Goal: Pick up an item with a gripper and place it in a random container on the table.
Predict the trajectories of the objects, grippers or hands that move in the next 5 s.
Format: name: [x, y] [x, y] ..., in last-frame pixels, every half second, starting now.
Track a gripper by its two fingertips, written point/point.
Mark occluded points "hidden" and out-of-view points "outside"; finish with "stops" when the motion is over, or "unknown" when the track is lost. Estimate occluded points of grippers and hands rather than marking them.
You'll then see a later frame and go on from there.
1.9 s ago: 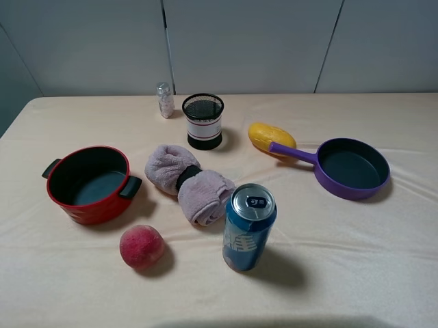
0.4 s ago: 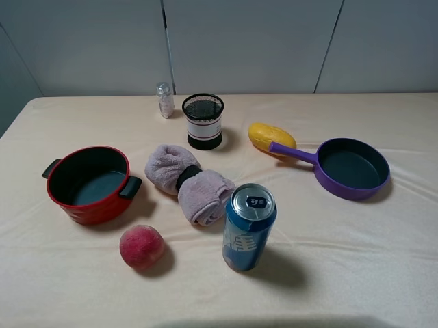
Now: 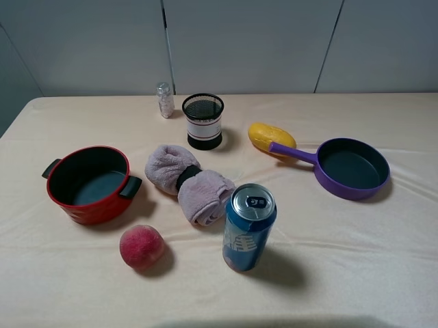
black robot gripper: outside outside outside outside [305, 164]/[341, 134] [245, 204]/[274, 162] [238, 221]/[259, 176] [237, 231]/[257, 184] [235, 241]/[255, 195] [235, 250]/[256, 202] [235, 254]/[256, 206]

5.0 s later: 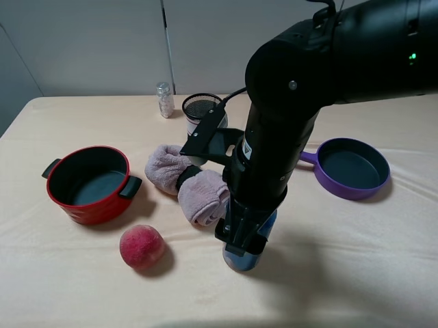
blue drink can: [248, 227] [248, 227] [250, 226] [251, 213] [251, 191] [264, 159] [296, 135] [344, 117] [380, 109] [387, 114] [376, 128]
black robot gripper: [235, 254]/[256, 206] [234, 254]/[255, 212] [235, 254]/[255, 212] [233, 233]/[256, 195] [232, 206]/[258, 172] [245, 174]/[274, 142] [279, 144]/[309, 120] [326, 121]/[359, 103] [363, 109]/[396, 95] [371, 112]/[403, 99] [360, 127]/[391, 114]

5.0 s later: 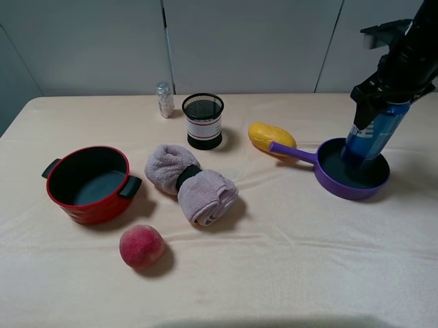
blue drink can: [375, 129] [369, 142] stops
black robot gripper: [359, 128]/[389, 115] [354, 140]/[384, 126] [350, 140]/[389, 125] [351, 139]/[394, 123] [365, 123]/[408, 109] [390, 101]/[437, 87] [432, 53]/[437, 41] outside outside outside outside

